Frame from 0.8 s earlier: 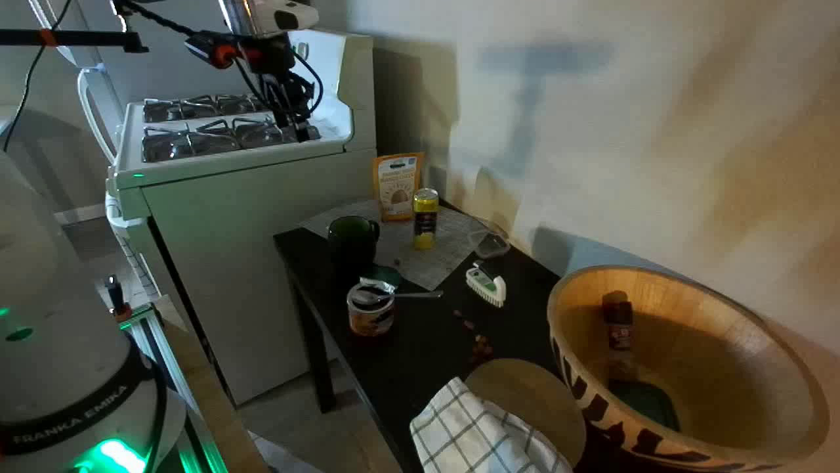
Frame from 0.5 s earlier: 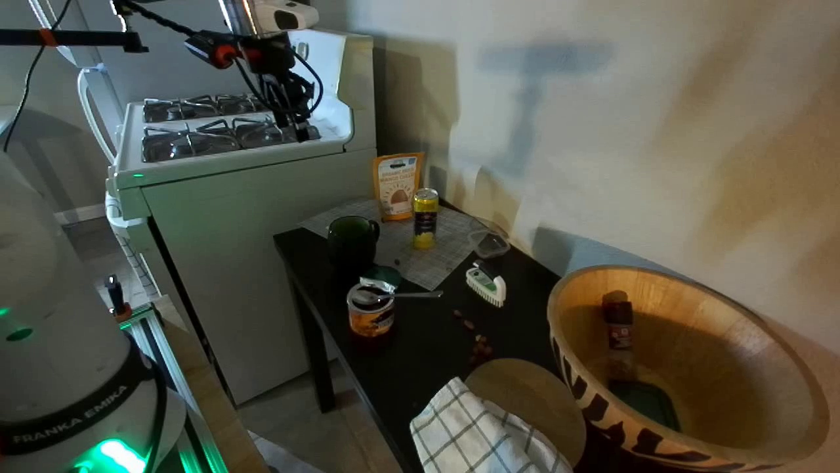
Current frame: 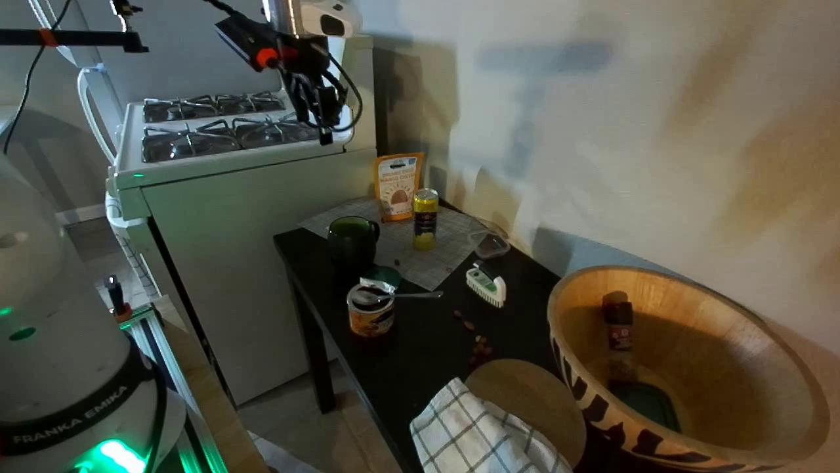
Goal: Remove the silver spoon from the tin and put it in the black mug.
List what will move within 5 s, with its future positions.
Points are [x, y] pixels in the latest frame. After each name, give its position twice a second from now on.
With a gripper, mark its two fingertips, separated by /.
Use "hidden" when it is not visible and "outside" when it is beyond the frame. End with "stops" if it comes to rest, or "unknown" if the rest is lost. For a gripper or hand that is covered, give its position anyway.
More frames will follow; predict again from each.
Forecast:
gripper: [328, 143]/[306, 123] [341, 204]/[322, 162] [367, 266]/[365, 214] [400, 272]/[397, 222] [426, 295]/[427, 252] [426, 306]/[433, 270] [427, 304]/[435, 268] [426, 305]/[436, 272] [432, 314]/[439, 295] [440, 307]/[440, 306] [444, 300]/[444, 299]

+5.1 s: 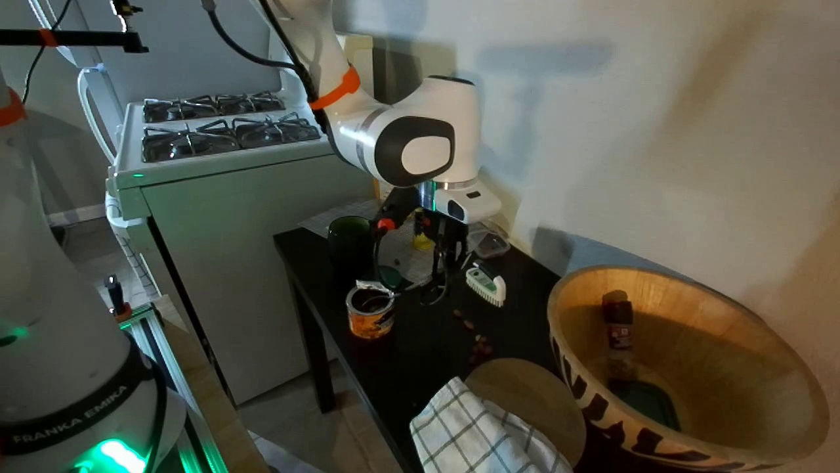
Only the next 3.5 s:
silver spoon: [395, 293] [392, 276] [383, 254] [383, 212] [377, 185] [374, 188] [367, 210] [355, 223]
gripper: [444, 295]/[444, 295] [432, 267]/[433, 266] [424, 240]/[424, 239] [421, 190]/[421, 189] [410, 169]/[410, 168] [403, 174]/[403, 173] [395, 196]/[395, 196] [385, 210]/[383, 204]

